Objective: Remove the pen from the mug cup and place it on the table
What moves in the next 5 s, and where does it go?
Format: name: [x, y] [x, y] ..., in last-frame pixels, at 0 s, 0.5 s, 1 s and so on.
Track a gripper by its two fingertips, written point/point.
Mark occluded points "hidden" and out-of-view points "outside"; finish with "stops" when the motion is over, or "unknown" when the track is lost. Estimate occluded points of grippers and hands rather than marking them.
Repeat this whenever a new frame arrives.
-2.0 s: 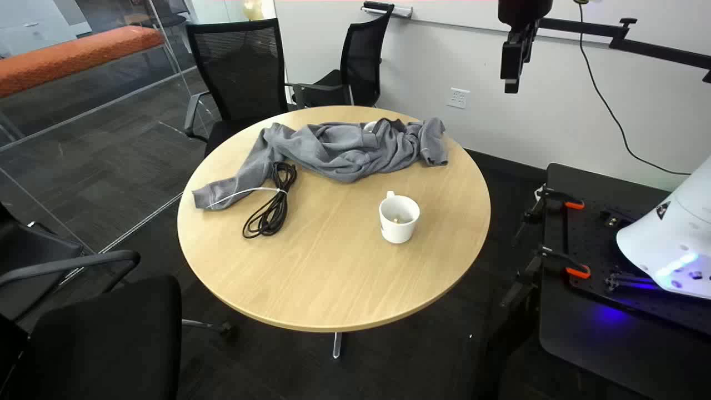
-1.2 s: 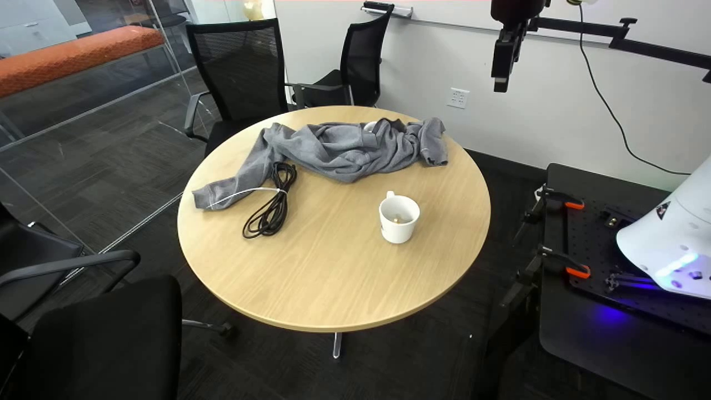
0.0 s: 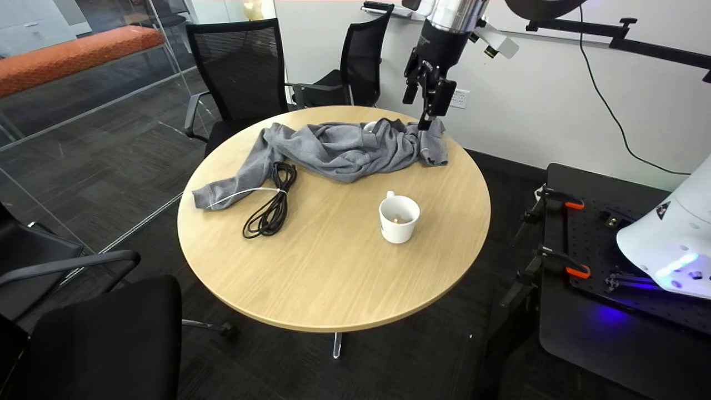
gripper: [406, 103]/[421, 127] [395, 124]/[424, 143] [398, 134]/[433, 147] [398, 136]/[433, 148] [397, 156]/[434, 167] [392, 173]/[431, 181] [393, 190]/[432, 197] [390, 202]/[428, 208] [382, 208]/[418, 217] [379, 213]/[412, 221] [383, 219]/[398, 223]

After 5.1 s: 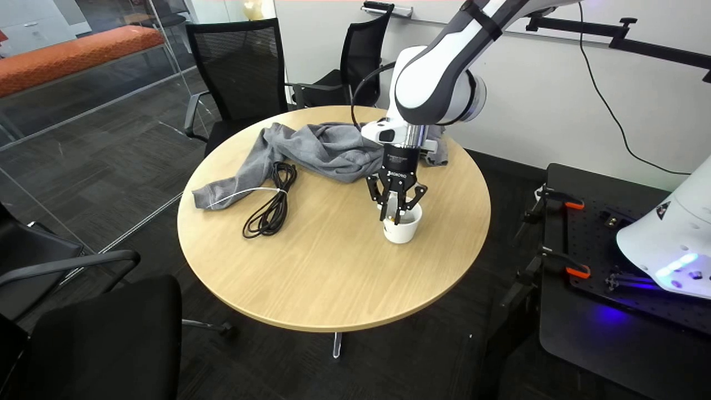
yellow pen: [394, 221] [392, 221] [387, 214] [391, 193] [410, 162] [426, 150] [435, 152] [434, 164] [434, 177] [430, 185] [426, 191]
gripper: [383, 219]/[397, 223] [385, 219]/[391, 221] [379, 211]/[385, 214] [384, 191]/[391, 194] [402, 161]/[408, 164] [416, 141]/[420, 145] [429, 146]/[432, 149] [427, 160]/[429, 163] [421, 174]/[422, 176] [414, 183]/[415, 186] [407, 174]/[412, 186]

